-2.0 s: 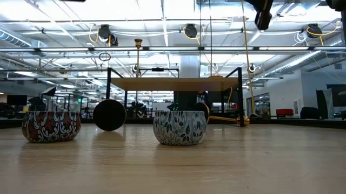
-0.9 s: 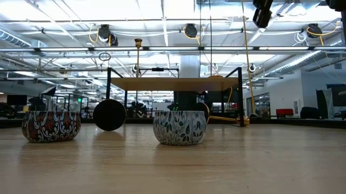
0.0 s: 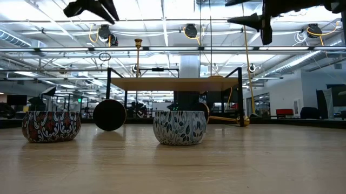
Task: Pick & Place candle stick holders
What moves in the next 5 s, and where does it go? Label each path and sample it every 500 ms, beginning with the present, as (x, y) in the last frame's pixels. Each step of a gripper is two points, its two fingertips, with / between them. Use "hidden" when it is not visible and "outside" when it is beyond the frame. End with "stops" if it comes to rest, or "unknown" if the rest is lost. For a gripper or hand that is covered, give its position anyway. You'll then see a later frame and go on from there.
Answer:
robot's left gripper: (116, 26)/(120, 23) (81, 59)/(86, 58) (78, 60)/(83, 59) (77, 60)/(81, 58) (63, 69)/(69, 69) (70, 78)/(75, 78) stops
robot's right gripper: (225, 8)/(227, 21) (224, 10)/(226, 23) (233, 42)/(238, 52) (240, 68)/(249, 78) (230, 66)/(243, 82) (228, 84)/(242, 97) (220, 99)/(233, 111) (218, 100)/(228, 111) (220, 105)/(230, 114) (218, 106)/(227, 116) (222, 111)/(228, 116)

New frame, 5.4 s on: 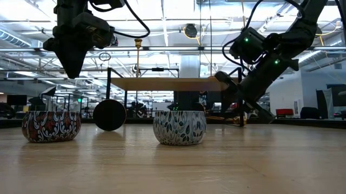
gold candlestick holder: (216, 115) (214, 115) (216, 115) (208, 115) (200, 115) (198, 115) (196, 115) (193, 115) (196, 115) (207, 115) (219, 115)
gold candlestick holder: (110, 115) (110, 115) (110, 115) (106, 115) (99, 115) stops
gold candlestick holder: (138, 61) (138, 61) (138, 61) (130, 61) stops
wooden shelf with black frame: (175, 94) (175, 94) (175, 94) (164, 94) (161, 94) stops
robot's left gripper: (71, 79)/(74, 78) (70, 79)/(73, 78) (70, 79)/(73, 78) (68, 79)/(70, 78) (67, 78)/(69, 77) (66, 78)/(69, 77) (66, 78)/(69, 77) (68, 78)/(70, 77) (65, 77)/(66, 76) stops
robot's right gripper: (225, 112)/(228, 115) (222, 109)/(226, 114) (220, 106)/(229, 115) (206, 113)/(212, 120) (206, 114)/(209, 118) (206, 113)/(207, 114) (204, 102)/(204, 102) (201, 92)/(201, 92) (187, 70)/(190, 75) (213, 68)/(218, 73) (229, 87)/(231, 91)

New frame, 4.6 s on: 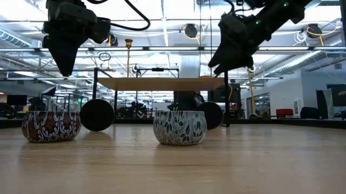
gold candlestick holder: (209, 115) (221, 115) (222, 115) (222, 115) (222, 115) (218, 112) (211, 102) (197, 65) (190, 25) (184, 5) (183, 2)
robot's left gripper: (65, 77)/(67, 76) (64, 77)/(66, 75) (64, 76)/(66, 75) (65, 76)/(67, 75) (65, 77)/(68, 75) (66, 77)/(68, 75) (66, 77)/(69, 75) (67, 75)/(70, 73) (85, 42)/(89, 37) outside outside
robot's right gripper: (215, 69)/(219, 74) (231, 88)/(232, 92) (235, 99)/(234, 102) (229, 104)/(229, 107) (230, 105)/(229, 107) (229, 105)/(229, 106) (222, 90)/(222, 90) (214, 44)/(214, 45) outside outside outside

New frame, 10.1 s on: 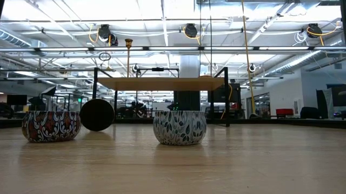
gold candlestick holder: hidden hidden hidden hidden (140, 1) (110, 13) (114, 26) (120, 40) (121, 45) (121, 51) (122, 51)
robot's left gripper: outside outside outside outside outside (115, 14)/(115, 13) (123, 28)/(123, 27) (125, 45)/(126, 45) (126, 48)/(126, 47) (126, 55)/(127, 55) (128, 54)/(128, 54)

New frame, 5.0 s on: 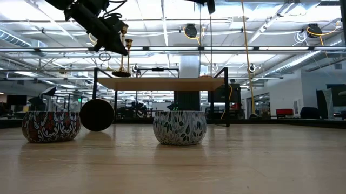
gold candlestick holder: (122, 51) (124, 54) (123, 51) (124, 52) (124, 54) (124, 56) stops
robot's left gripper: (128, 54)/(128, 54) (129, 56)/(129, 55) (129, 53)/(129, 53) (128, 52)/(128, 52) (130, 57)/(130, 57) (129, 57)/(130, 57) (130, 61)/(130, 60) stops

